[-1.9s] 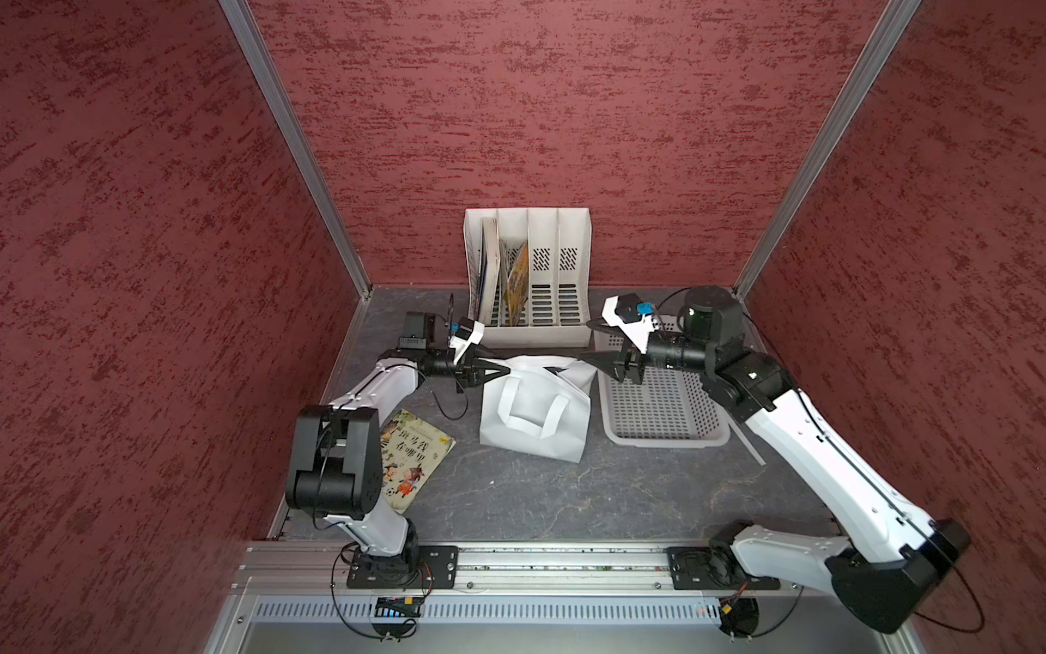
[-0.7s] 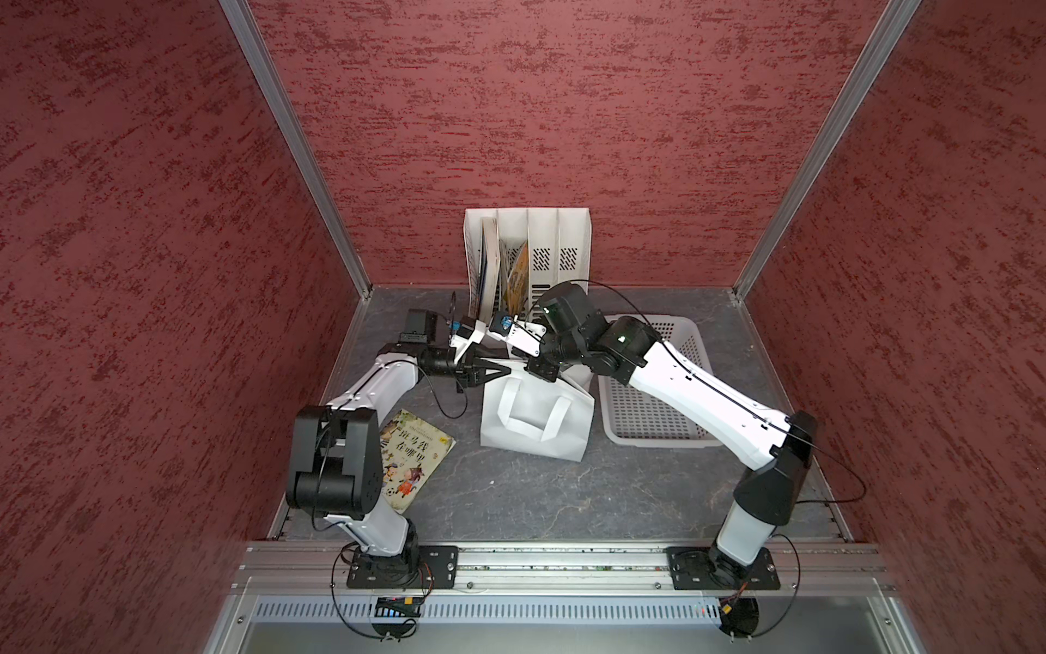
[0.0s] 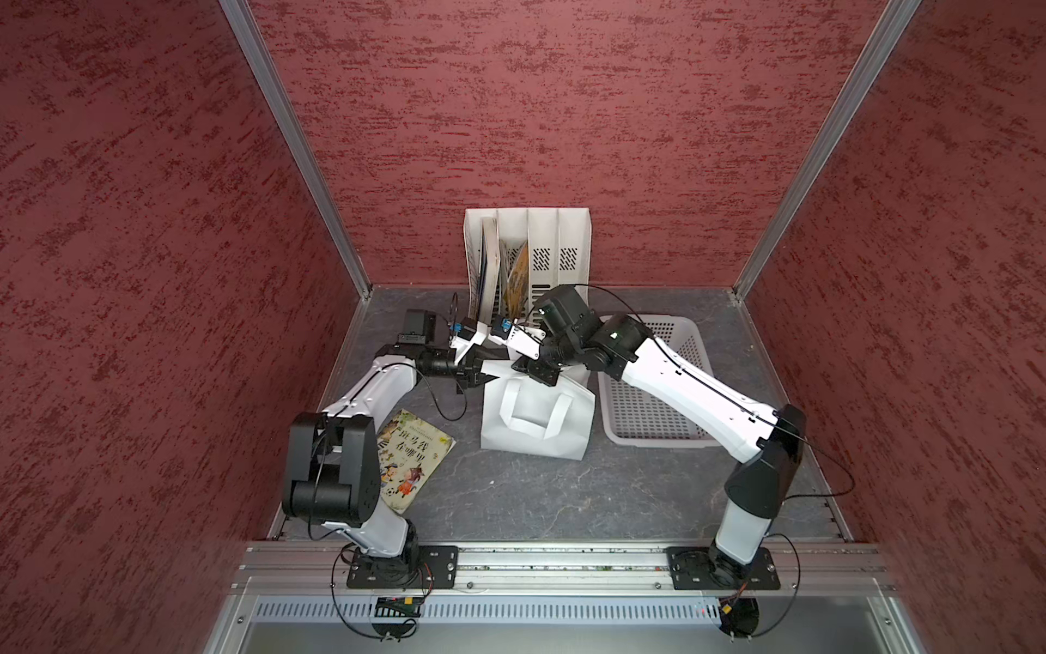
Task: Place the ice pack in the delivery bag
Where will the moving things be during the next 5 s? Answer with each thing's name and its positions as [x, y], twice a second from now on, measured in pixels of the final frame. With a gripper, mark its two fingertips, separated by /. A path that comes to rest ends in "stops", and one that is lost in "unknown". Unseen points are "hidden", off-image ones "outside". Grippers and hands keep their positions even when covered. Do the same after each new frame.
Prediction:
robot's left gripper: [510, 364]/[510, 370] [509, 365]/[509, 372] [508, 365]/[508, 373] [506, 367]/[506, 376] [468, 359]/[481, 394] [499, 348]/[503, 365] [507, 363]/[507, 364] [505, 366]/[505, 366] [503, 364]/[503, 365] stops
robot's right gripper: [517, 366]/[522, 351] [516, 369]/[521, 356] [518, 367]/[520, 362] [517, 367]/[518, 366] [519, 363]/[520, 362] [520, 364]/[520, 363] [521, 369]/[527, 356] [598, 366]/[614, 337] [572, 369]/[572, 368] [576, 375]/[579, 367] [597, 352]/[624, 318]

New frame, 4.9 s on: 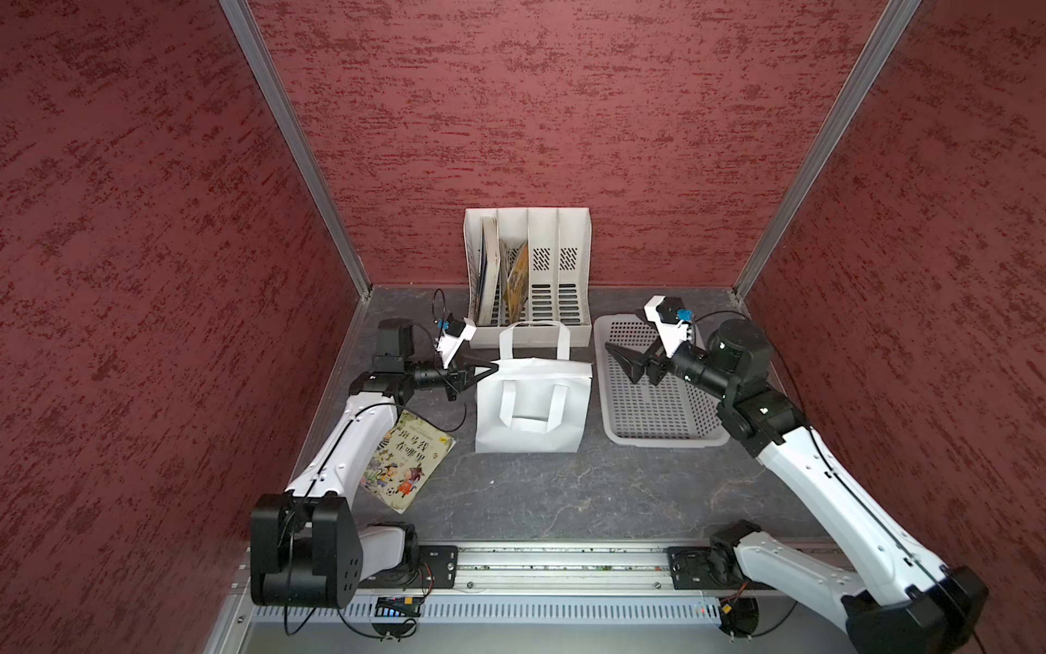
robot's right gripper: [604, 346]/[633, 316] [565, 363]/[583, 341] [558, 386]/[568, 370] [586, 381]/[604, 354] [584, 381]/[594, 366] [591, 372]/[600, 361] [563, 373]/[574, 347] [562, 375]/[562, 375] [574, 378]/[575, 376] [556, 388]/[566, 352] [532, 375]/[534, 369]

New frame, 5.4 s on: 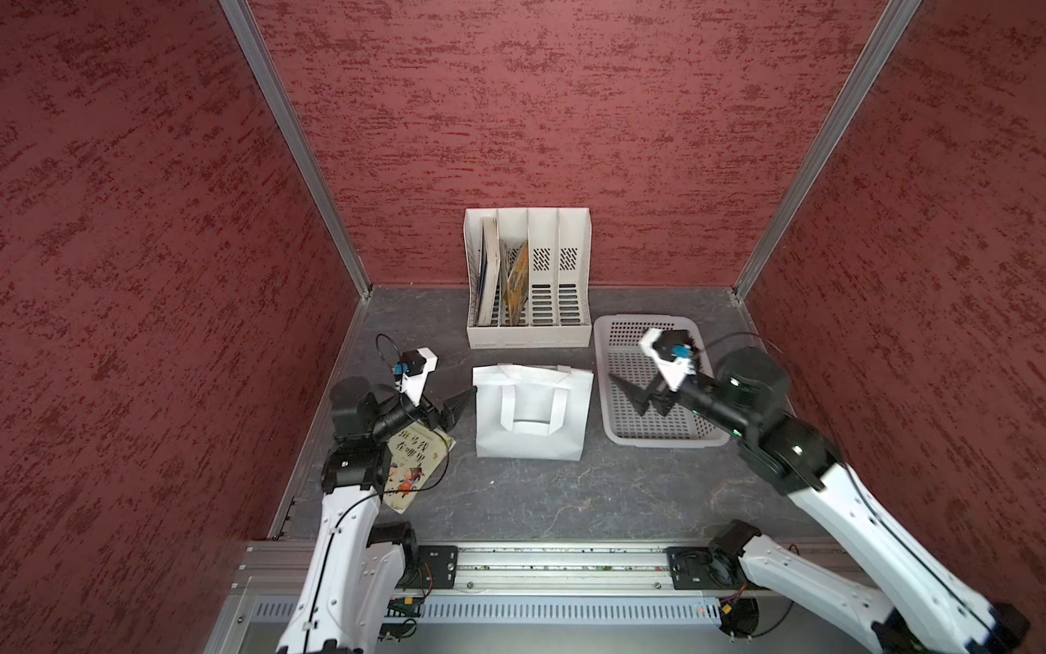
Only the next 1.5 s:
robot's left gripper: [445, 358]/[475, 388] [392, 387]/[430, 380] [417, 369]/[453, 370] [412, 365]/[449, 365]
robot's right gripper: [609, 374]/[642, 335] [701, 390]/[743, 401] [671, 366]/[709, 370] [677, 372]/[716, 377]

